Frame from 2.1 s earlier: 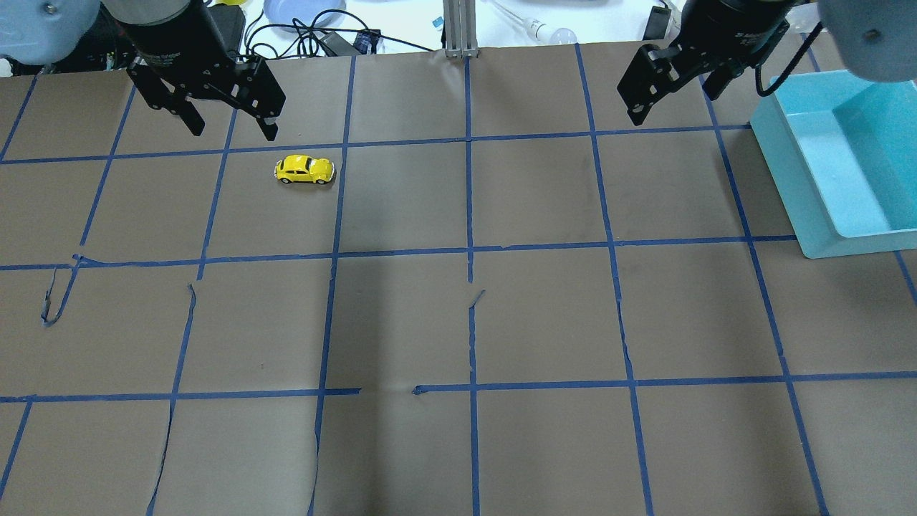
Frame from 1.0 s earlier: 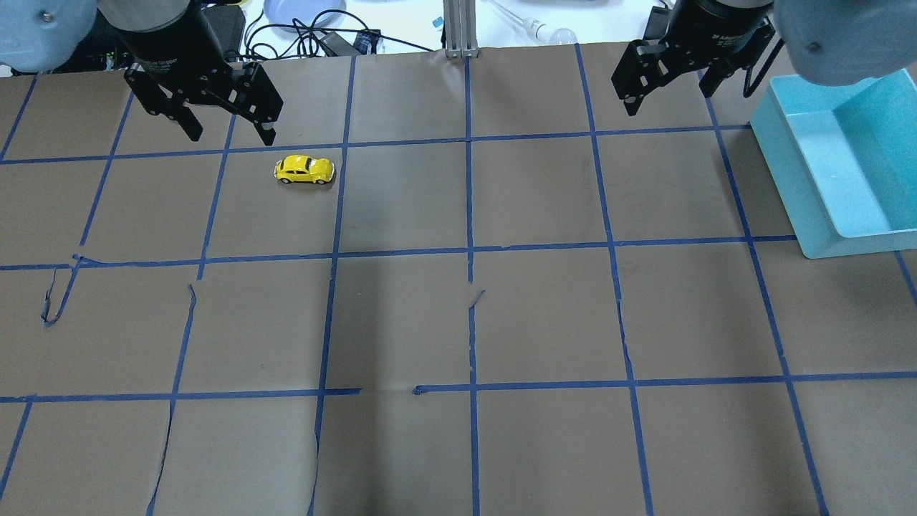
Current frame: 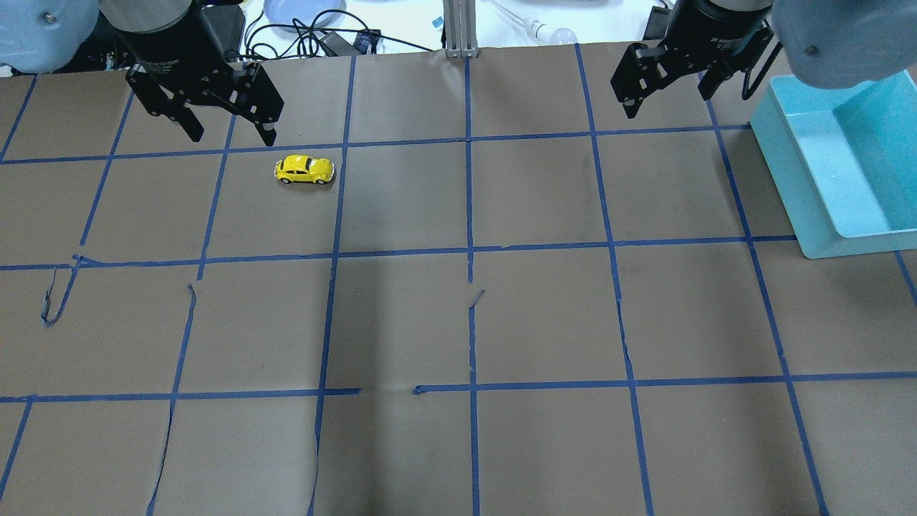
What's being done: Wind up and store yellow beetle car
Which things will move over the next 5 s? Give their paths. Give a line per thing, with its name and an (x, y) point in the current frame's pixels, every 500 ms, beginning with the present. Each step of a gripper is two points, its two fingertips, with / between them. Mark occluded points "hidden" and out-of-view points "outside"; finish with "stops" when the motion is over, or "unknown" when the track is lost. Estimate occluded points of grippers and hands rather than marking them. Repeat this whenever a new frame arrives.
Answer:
yellow toy beetle car: (305, 169) (305, 169) (305, 169) (305, 169) (305, 169) (305, 169) (305, 169) (305, 169) (307, 166) (312, 158) (353, 159)
robot's left gripper: (203, 138)/(270, 141) (204, 139)/(271, 141) (200, 139)/(267, 141) (202, 126)/(269, 112) (224, 144)/(266, 101) (263, 159)/(280, 114) (284, 175)/(295, 134) (294, 188)/(303, 150) (300, 181)/(304, 159) (308, 167)/(309, 148) (354, 166)/(353, 147)

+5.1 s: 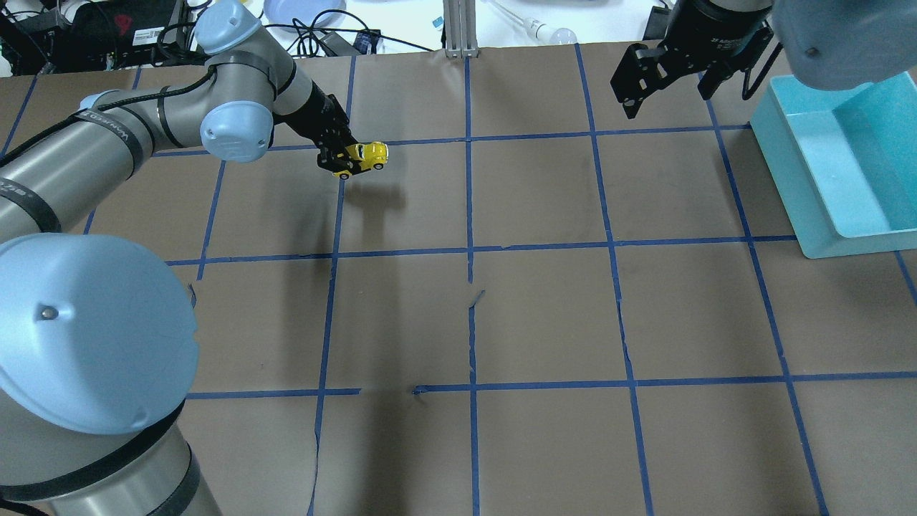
yellow toy beetle car: (358, 159) (362, 174) (341, 177) (309, 180) (271, 184) (236, 190) (208, 195) (213, 197) (276, 199) (386, 201) (485, 203)
robot's left gripper: (357, 169)/(357, 150) (361, 184)/(362, 166) (341, 186)/(343, 168) (303, 188)/(306, 171) (266, 190)/(270, 172) (231, 200)/(237, 182) (195, 206)/(202, 188) (172, 196)/(181, 157) (150, 170)/(166, 127) (96, 139)/(134, 98) (76, 117)/(137, 90)

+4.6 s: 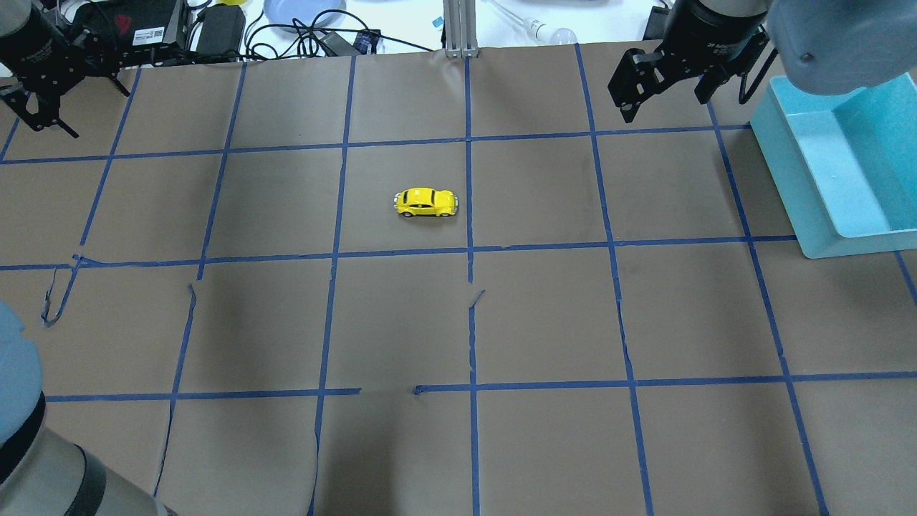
yellow toy beetle car: (426, 202) (510, 203) (532, 204) (543, 205) (543, 205) (543, 205) (543, 205) (545, 198) (586, 161) (717, 125) (813, 123)
robot's left gripper: (80, 135)/(125, 96) (86, 110)/(151, 88) (104, 108)/(170, 92) (99, 107)/(166, 95) (97, 107)/(164, 95) (107, 109)/(174, 99) (113, 120)/(179, 110) stops
robot's right gripper: (628, 116)/(697, 99) (629, 115)/(697, 98) (631, 112)/(698, 94) (645, 122)/(695, 90) (587, 163)/(607, 121) (550, 203)/(555, 161) (547, 223)/(546, 184) (545, 220)/(544, 192) (572, 170)/(573, 148) (726, 128)/(726, 105) (862, 140)/(857, 117)

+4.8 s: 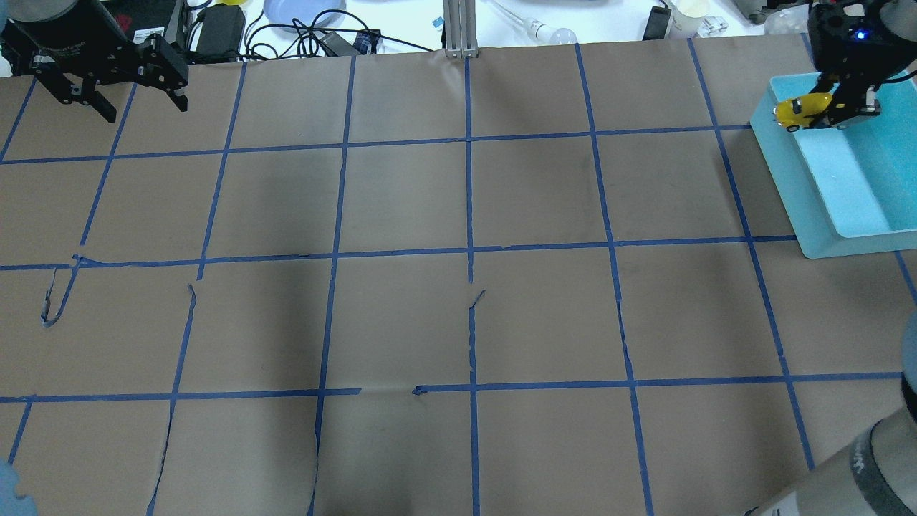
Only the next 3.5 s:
yellow toy beetle car: (808, 112) (820, 139) (832, 166) (842, 188) stops
robot's left gripper: (117, 118)/(183, 107) (119, 118)/(184, 108) (120, 119)/(185, 108) (125, 120)/(190, 109) (145, 111)/(211, 105) (133, 106)/(204, 107) (187, 113)/(256, 116) (199, 119)/(267, 124)
robot's right gripper: (819, 123)/(815, 100) (881, 165)/(875, 143) (863, 186)/(853, 165) (861, 184)/(846, 146) (823, 133)/(826, 87) (663, 114)/(688, 68) (599, 120)/(654, 87) (626, 128)/(696, 105)

